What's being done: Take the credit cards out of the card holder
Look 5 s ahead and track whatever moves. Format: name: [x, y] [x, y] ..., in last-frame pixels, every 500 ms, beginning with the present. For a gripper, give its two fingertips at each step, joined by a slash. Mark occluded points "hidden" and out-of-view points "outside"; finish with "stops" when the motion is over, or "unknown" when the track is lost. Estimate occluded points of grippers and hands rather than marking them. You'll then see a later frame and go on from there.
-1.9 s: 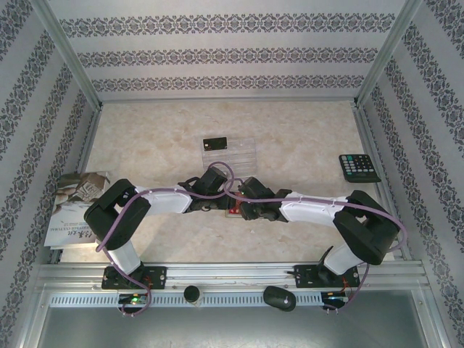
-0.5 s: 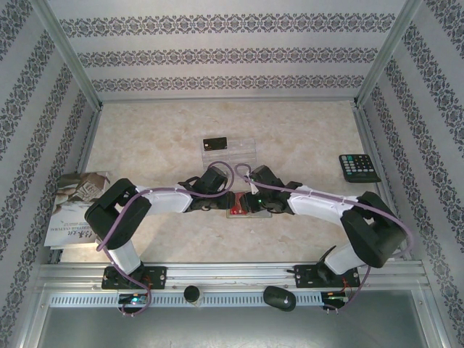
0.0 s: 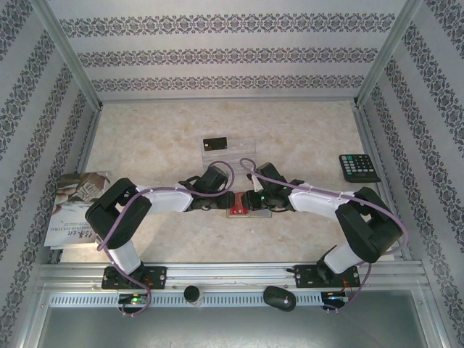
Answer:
robot's right gripper: [244, 203]/[249, 203] [244, 204]/[247, 203] [244, 204]/[245, 204] [251, 203]/[251, 203] [246, 204]/[250, 204] [245, 202]/[250, 202] [243, 202]/[246, 203] [245, 202]/[245, 202] [253, 202]/[254, 202] [250, 201]/[253, 201] [246, 202]/[250, 202]

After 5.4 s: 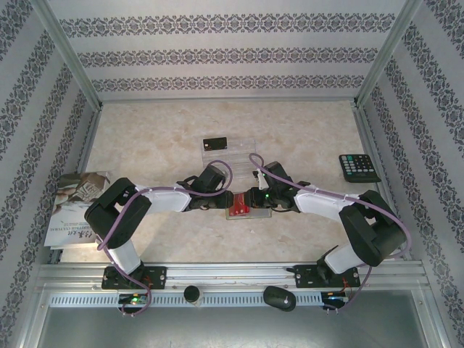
red VIP card: [243, 202] [243, 204] [241, 204] [247, 201] [253, 198] [254, 187] [245, 172] [240, 162] [239, 158] [239, 152] [238, 146]
robot's left gripper: [224, 203]/[231, 203] [224, 203]/[231, 203] [224, 203]/[231, 203] [224, 203]/[231, 203] [224, 201]/[234, 202] [207, 190]/[219, 190] [220, 183]/[229, 183] [231, 172]/[234, 174] [232, 171]/[233, 171] [235, 149]/[235, 149] [237, 140]/[237, 140]
robot's right gripper: [245, 201]/[249, 201] [245, 202]/[251, 203] [246, 202]/[246, 202] [258, 198]/[258, 198] [260, 196]/[260, 196] [252, 192]/[252, 192] [251, 167]/[251, 167] [242, 165]/[242, 165] [241, 166]/[241, 166] [250, 172]/[255, 171] [264, 179]/[268, 179]

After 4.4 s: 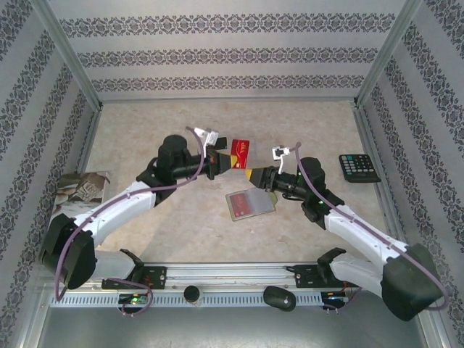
red VIP card: [239, 154] [239, 147] [238, 141] hidden hidden hidden hidden hidden hidden [240, 137] [240, 137]
robot's left gripper: [236, 159]/[236, 159] [237, 139]/[237, 139] [239, 140]/[239, 140] [236, 142]/[236, 142] [237, 141]/[237, 141] [240, 137]/[240, 137] [239, 136]/[239, 136] [237, 136]/[237, 136] [237, 138]/[237, 138] [236, 129]/[237, 140] [235, 118]/[238, 132]
robot's right gripper: [246, 171]/[250, 171] [261, 178]/[265, 178] [273, 181]/[277, 182] stops

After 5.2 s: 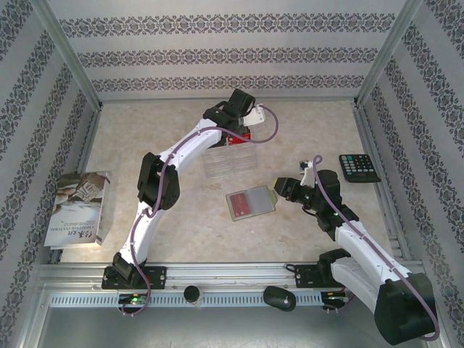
open card holder with clear sleeves: [251, 203] [251, 203] [251, 203] [251, 203] [233, 203] [239, 202] [240, 201] stops
red VIP card: [240, 204] [240, 204] [240, 204] [240, 204] [223, 204] [228, 202] stops
robot's left gripper: [236, 113]/[240, 127] [209, 106]/[228, 119] [186, 174]/[204, 177] [188, 179]/[204, 180] [201, 195]/[213, 196] [213, 202]/[220, 203] [217, 199]/[224, 201] [217, 199]/[225, 201] [233, 193]/[241, 195] [250, 197]/[258, 200] [228, 181]/[237, 183]
robot's right gripper: [274, 181]/[280, 182] [253, 195]/[260, 195] [233, 205]/[241, 201] [236, 202]/[236, 202] [229, 195]/[230, 195] [234, 195]/[234, 195] [259, 186]/[265, 187] [241, 188]/[246, 188] [265, 191]/[269, 192] [270, 201]/[272, 201] [248, 189]/[253, 188]

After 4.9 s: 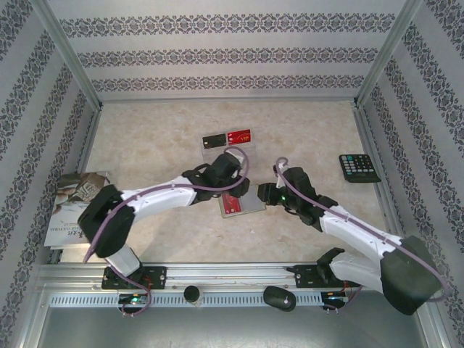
red VIP card: [231, 202] [231, 202] [231, 202] [233, 201] [233, 201] [233, 201] [237, 200] stops
robot's left gripper: [237, 182]/[245, 185] [213, 200]/[222, 202] [216, 199]/[223, 201] stops
robot's right gripper: [258, 189]/[263, 190] [233, 197]/[236, 197] [237, 197]/[240, 197] [240, 196]/[248, 194] [240, 199]/[248, 197] [240, 200]/[248, 198] [241, 200]/[249, 198] [250, 199]/[260, 197] [244, 195]/[250, 195] [244, 198]/[250, 199] [241, 197]/[244, 197]

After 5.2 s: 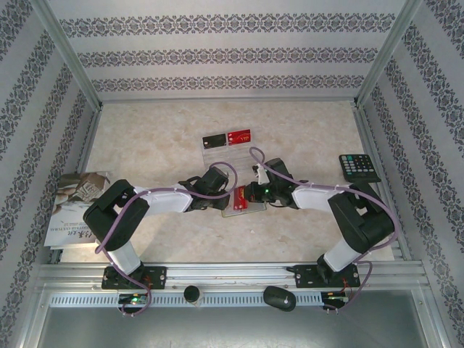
red VIP card: [241, 199] [255, 186] [247, 169] [240, 162] [238, 158] [237, 139] [235, 138] [238, 138] hidden [239, 137] [239, 137]
robot's left gripper: [219, 198]/[225, 200] [214, 197]/[223, 199] [223, 171]/[229, 174] [233, 168]/[235, 170] [232, 168]/[232, 168] [230, 142]/[230, 142] [232, 137]/[232, 137] stops
robot's right gripper: [244, 194]/[244, 194] [258, 185]/[258, 185] [251, 164]/[251, 164] [244, 160]/[244, 160] [240, 163]/[242, 162] [260, 174]/[264, 174] [265, 182]/[269, 182] stops

